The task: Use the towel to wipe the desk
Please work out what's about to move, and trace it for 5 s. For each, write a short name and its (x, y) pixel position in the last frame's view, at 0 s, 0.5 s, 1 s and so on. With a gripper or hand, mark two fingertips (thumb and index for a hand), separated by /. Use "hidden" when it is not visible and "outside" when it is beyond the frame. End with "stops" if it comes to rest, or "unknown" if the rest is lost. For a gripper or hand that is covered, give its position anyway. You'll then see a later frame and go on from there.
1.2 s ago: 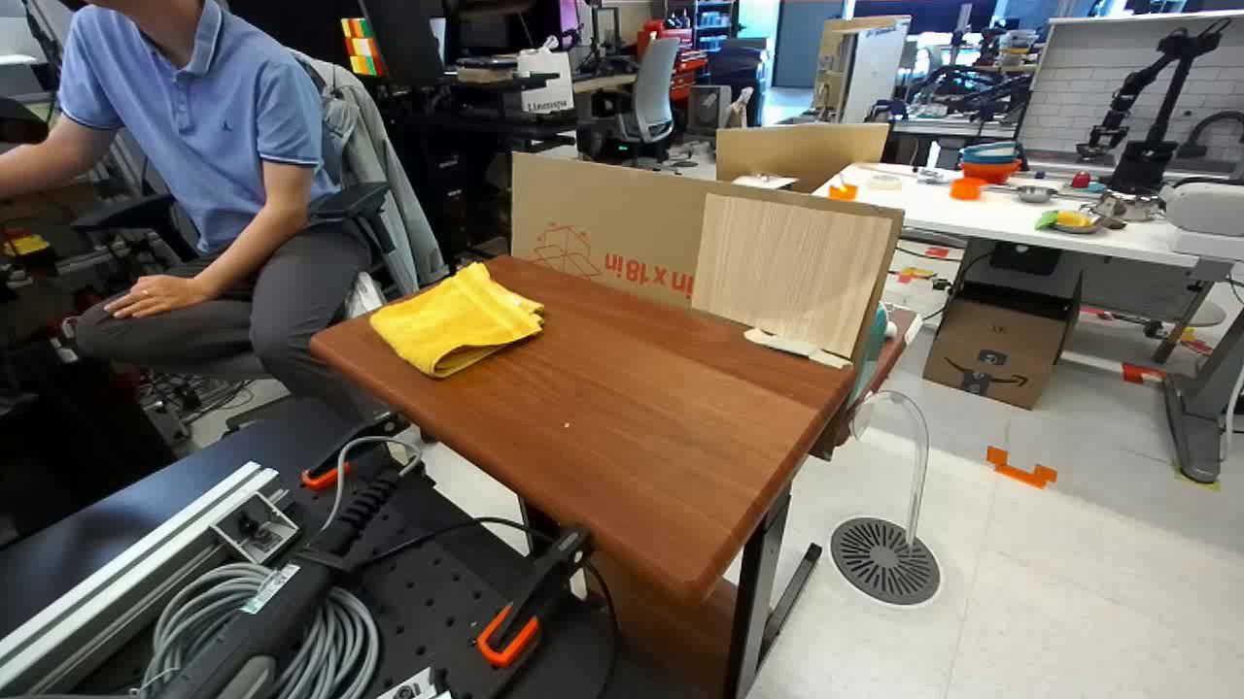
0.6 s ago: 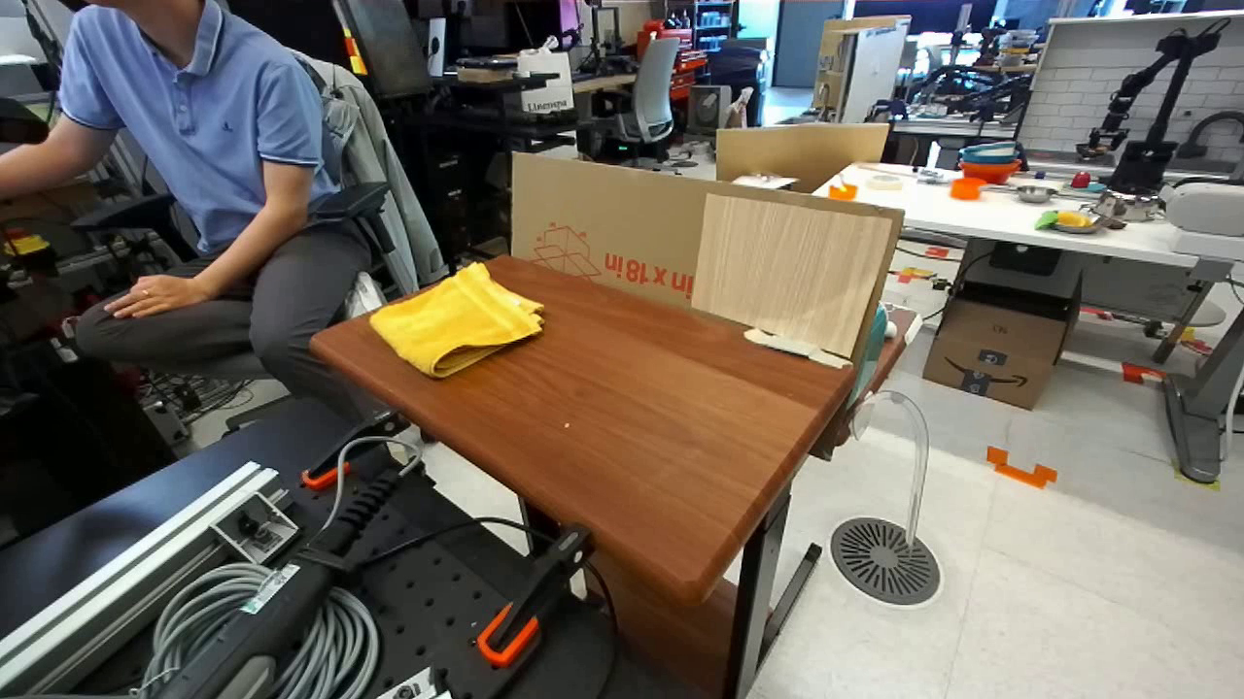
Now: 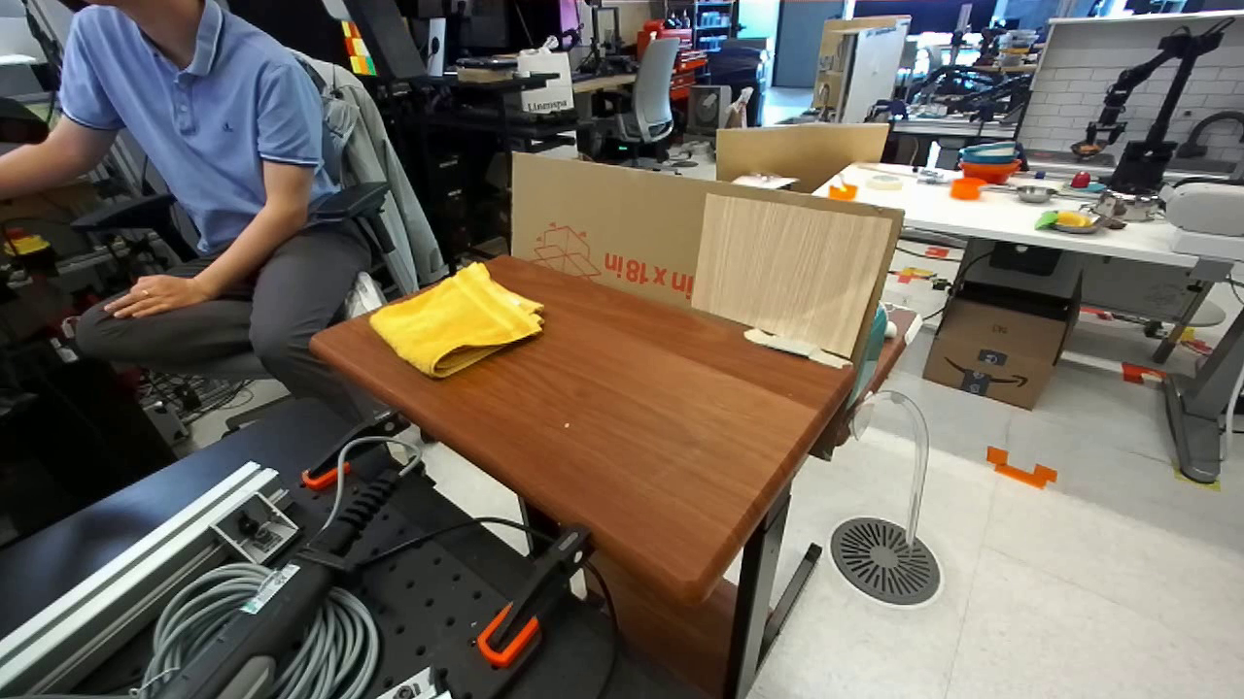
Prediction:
yellow towel: (455, 318) (455, 318) (455, 318) (455, 318) (455, 318) (455, 318) (455, 318) (455, 320) (463, 322) (495, 352) (582, 430)
hand on the left: (132, 284)/(103, 307) (132, 284)/(103, 307) (132, 284)/(103, 307) (132, 284)/(103, 307) (132, 284)/(103, 307) (132, 284)/(103, 307) (132, 284)/(103, 307) (132, 284)/(103, 307) (132, 290)/(104, 315) (106, 303)/(74, 327) (71, 317)/(36, 340)
hand on the right: outside outside outside (1112, 127)/(1108, 139) (1090, 146)/(1085, 155) stops
gripper: outside/(414, 72) outside/(396, 71) (490, 90)/(358, 130) (398, 148)/(285, 160) (406, 180)/(296, 192) (393, 226)/(297, 231) (444, 286)/(368, 287) (495, 310)/(432, 309) (504, 314)/(445, 311) (538, 339)/(474, 336) (614, 412)/(542, 405)

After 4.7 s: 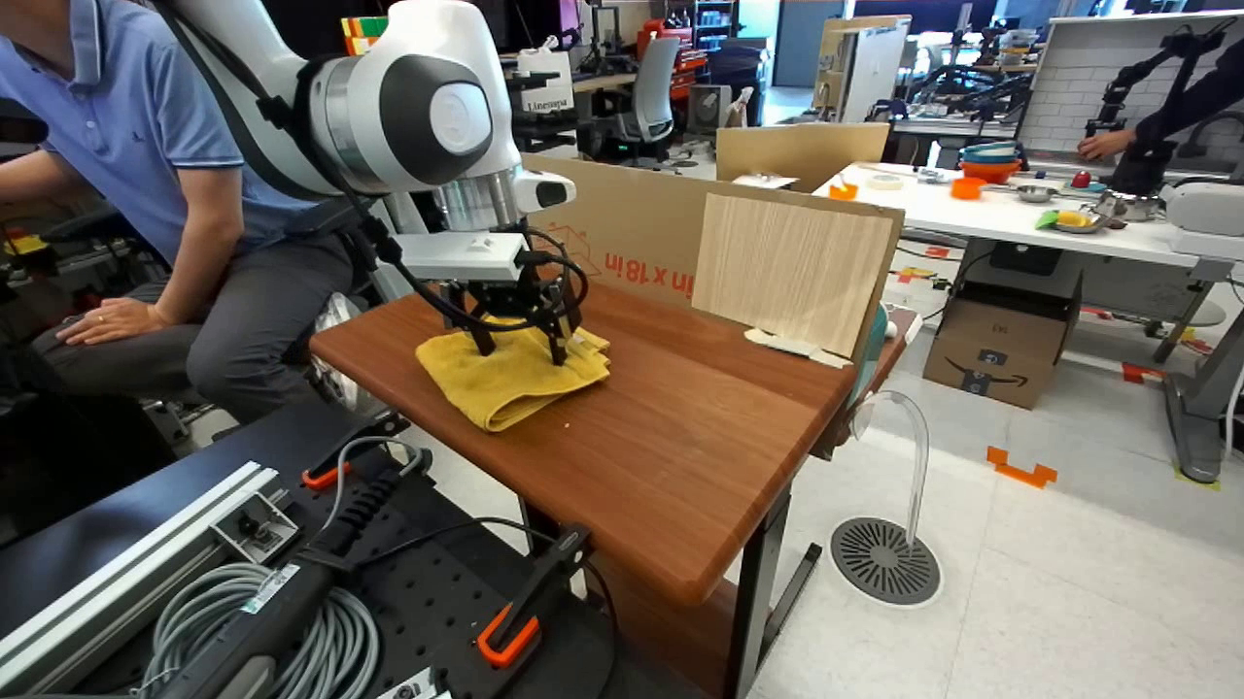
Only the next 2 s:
yellow towel: (511, 369) (617, 460) (671, 501) (681, 414) (671, 359)
hand on the left: (91, 309)/(56, 332) (60, 321)/(25, 345) (66, 332)/(29, 353) (113, 320)/(88, 332) (144, 320)/(126, 334)
hand on the right: (1081, 144)/(1079, 155) (1083, 144)/(1081, 155) (1081, 142)/(1077, 153) (1076, 142)/(1070, 152) (1116, 118)/(1110, 128)
gripper: (556, 359)/(491, 355) (663, 449)/(585, 438) (723, 507)/(639, 482) (725, 425)/(659, 403) (708, 359)/(651, 342)

